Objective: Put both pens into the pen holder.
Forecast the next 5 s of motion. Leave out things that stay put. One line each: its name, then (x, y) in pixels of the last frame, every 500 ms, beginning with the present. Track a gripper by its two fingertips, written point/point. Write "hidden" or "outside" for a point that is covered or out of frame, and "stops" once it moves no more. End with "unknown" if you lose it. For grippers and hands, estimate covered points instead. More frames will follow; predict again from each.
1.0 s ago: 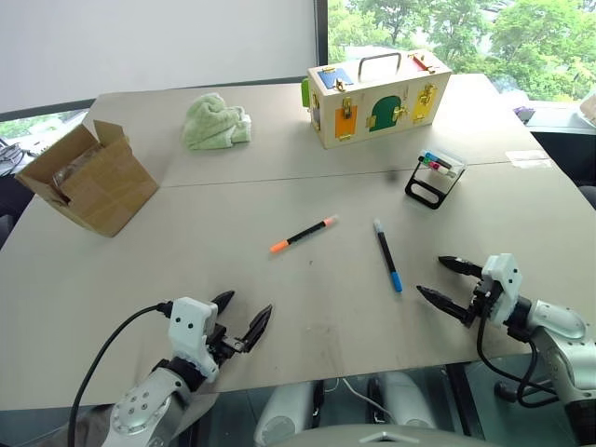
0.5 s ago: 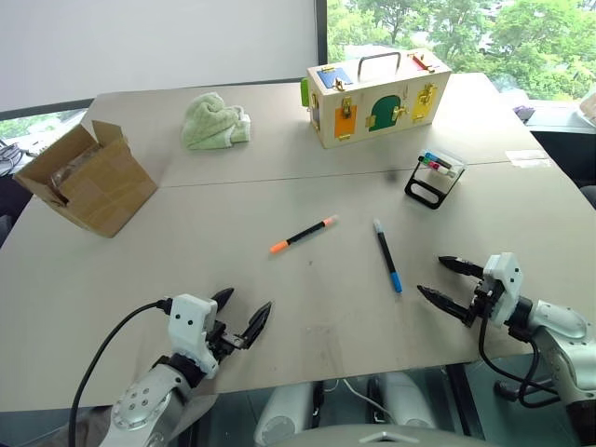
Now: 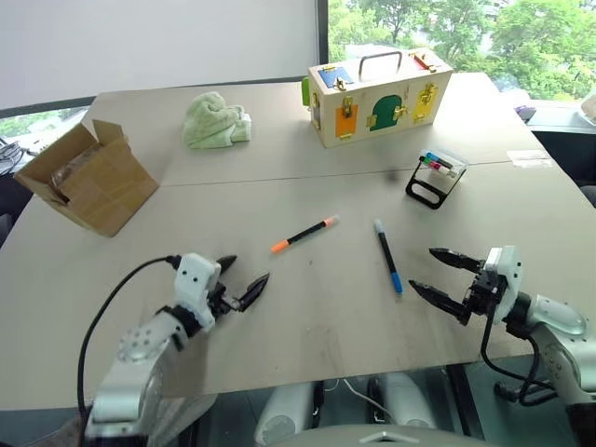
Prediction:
black pen with orange ends: (304, 234) (304, 234) (302, 228) (342, 193) (350, 185) (401, 160) (457, 133) (439, 161) (436, 167) stops
left gripper: (237, 256)/(269, 273) (284, 219)/(304, 247) (290, 229)/(295, 236) (322, 207)/(326, 212) (336, 197)/(340, 203) (343, 184)/(352, 198) (351, 174)/(362, 193) (349, 172)/(362, 191) (337, 192)/(348, 212) (317, 224)/(326, 246) (315, 233)/(324, 253)
right gripper: (428, 250)/(408, 280) (417, 250)/(399, 283) (414, 241)/(393, 275) (368, 191)/(346, 210) (357, 168)/(349, 173) (400, 141)/(392, 148) (456, 112)/(443, 128) (452, 122)/(425, 161) (433, 157)/(407, 197) (401, 221)/(381, 252) (389, 244)/(383, 252)

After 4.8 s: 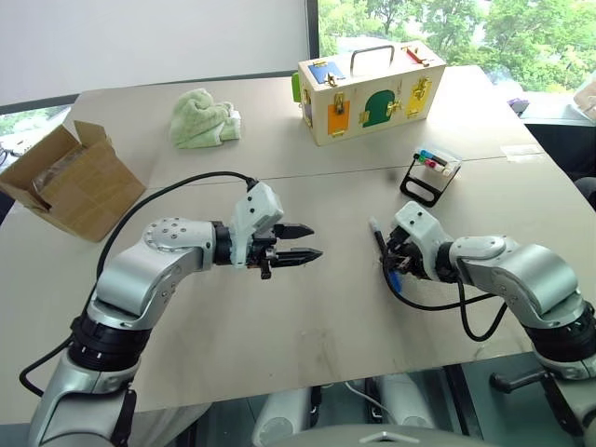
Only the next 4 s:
black pen with blue ends: (385, 255) (387, 254) (388, 254) (383, 252) (401, 169) (416, 112) (416, 141) (424, 149) (432, 158)
left gripper: (315, 232)/(323, 252) (317, 235)/(326, 254) (319, 234)/(329, 253) (314, 236)/(322, 256) (314, 214)/(324, 234) (315, 197)/(326, 216) (309, 193)/(322, 210) stops
right gripper: (388, 250)/(383, 260) (390, 234)/(385, 240) (383, 233)/(375, 250) (376, 242)/(372, 249) (397, 162)/(392, 169) (414, 106)/(409, 114) (413, 133)/(407, 142) (422, 121)/(405, 146) (431, 109)/(403, 149)

